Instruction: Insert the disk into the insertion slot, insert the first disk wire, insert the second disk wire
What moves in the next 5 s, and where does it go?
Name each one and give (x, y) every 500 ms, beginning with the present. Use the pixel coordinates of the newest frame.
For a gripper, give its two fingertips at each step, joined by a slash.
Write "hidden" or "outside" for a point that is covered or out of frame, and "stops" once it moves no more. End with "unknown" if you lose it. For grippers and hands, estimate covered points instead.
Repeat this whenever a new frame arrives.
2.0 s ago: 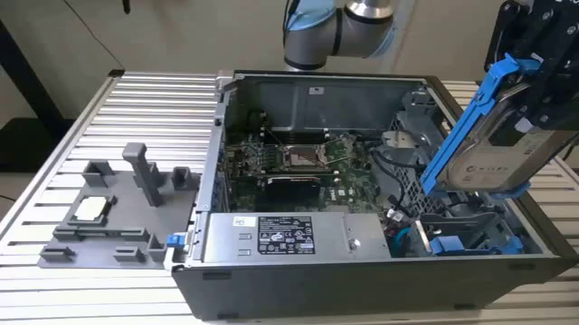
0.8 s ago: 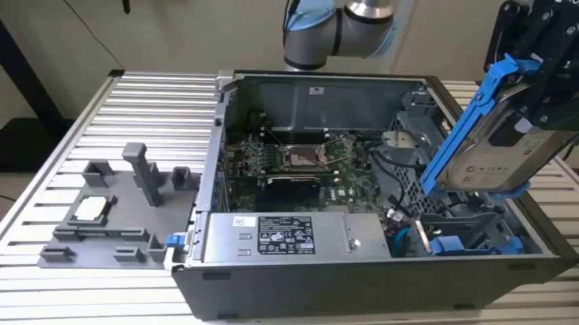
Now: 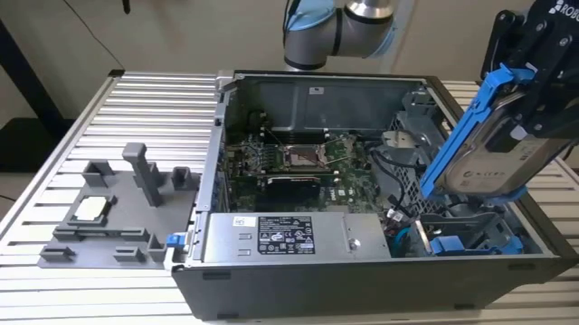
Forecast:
hard disk in blue caddy: (502, 141) (501, 145) (501, 149) (499, 155) (496, 161) (494, 167) (492, 172) (490, 176) (488, 181) (486, 186) (485, 187)
gripper: (483, 133)/(496, 149) (483, 137)/(496, 153) (484, 141)/(497, 157) (484, 147)/(497, 163) (483, 154)/(495, 170) (480, 159)/(492, 175) (478, 164)/(490, 181) (477, 169)/(488, 186) (476, 174)/(487, 190) (477, 177)/(488, 194) (477, 181)/(487, 198)

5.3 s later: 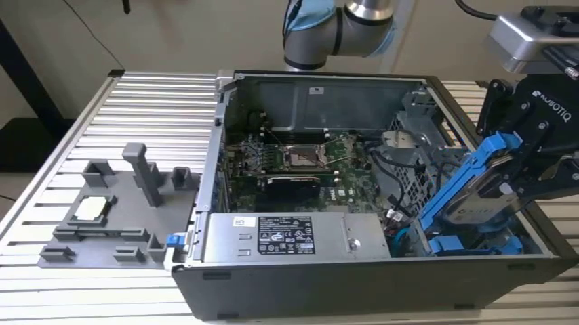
hard disk in blue caddy: (485, 188) (488, 185) (489, 185) (490, 187) (488, 190) (484, 193) (481, 198) (476, 202) (474, 205) (470, 212) (463, 223)
gripper: (476, 179)/(487, 196) (479, 174)/(490, 191) (481, 174)/(492, 191) (482, 177)/(493, 194) (482, 179)/(492, 197) (478, 183)/(489, 201) (475, 189)/(485, 206) (471, 193)/(480, 210) (468, 197)/(477, 214) stops

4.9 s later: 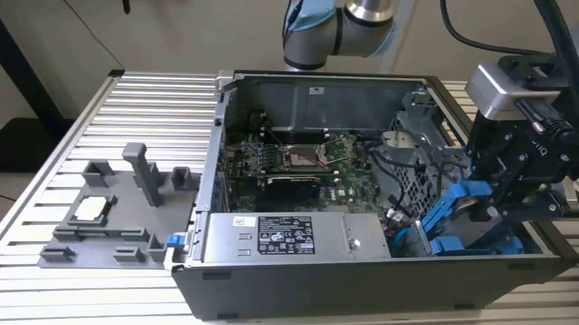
hard disk in blue caddy: (466, 218) (451, 241) stops
gripper: (467, 194)/(479, 215) (466, 191)/(482, 218) (468, 187)/(484, 215) (471, 183)/(486, 210) (470, 172)/(483, 199) (470, 170)/(484, 197) (475, 169)/(489, 196) (483, 167)/(498, 193) (489, 165)/(505, 192) (494, 165)/(510, 191) (495, 165)/(511, 191)

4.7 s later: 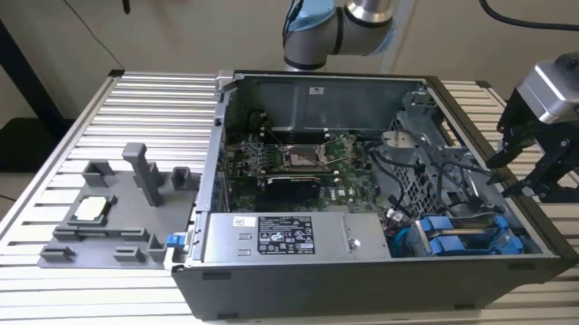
gripper: (495, 165)/(511, 191) (495, 165)/(511, 191) (497, 170)/(507, 186) (500, 175)/(504, 181) (500, 175)/(504, 181) (500, 175)/(504, 181) (502, 182)/(506, 188) (505, 189)/(509, 195) (503, 191)/(507, 197) (502, 192)/(506, 199) (497, 193)/(501, 200)

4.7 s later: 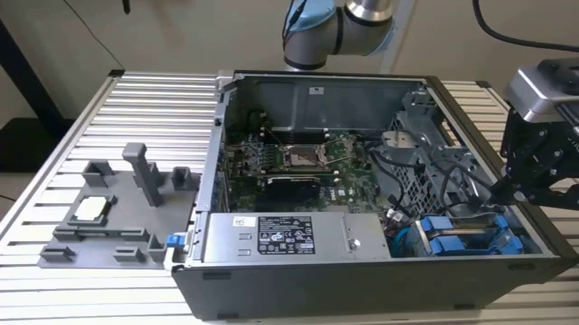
gripper: (500, 192)/(504, 199) (496, 194)/(499, 201) (492, 198)/(495, 204) (489, 201)/(492, 207) (487, 203)/(491, 209) (487, 205)/(490, 211) (487, 206)/(490, 213) stops

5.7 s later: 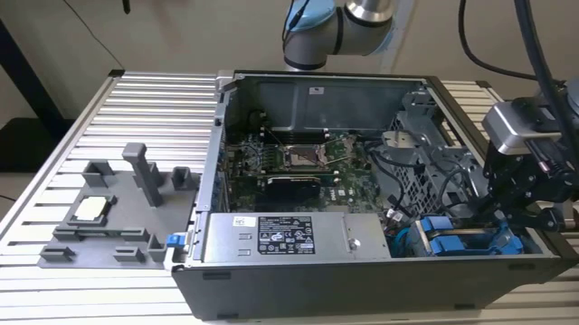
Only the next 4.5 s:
gripper: (484, 210)/(488, 216) (485, 210)/(488, 217) (484, 211)/(488, 217) (483, 211)/(487, 218) (482, 213)/(486, 219) (481, 214)/(485, 220) (479, 211)/(486, 223) (482, 208)/(489, 220) (488, 200)/(496, 212) (495, 192)/(502, 204)

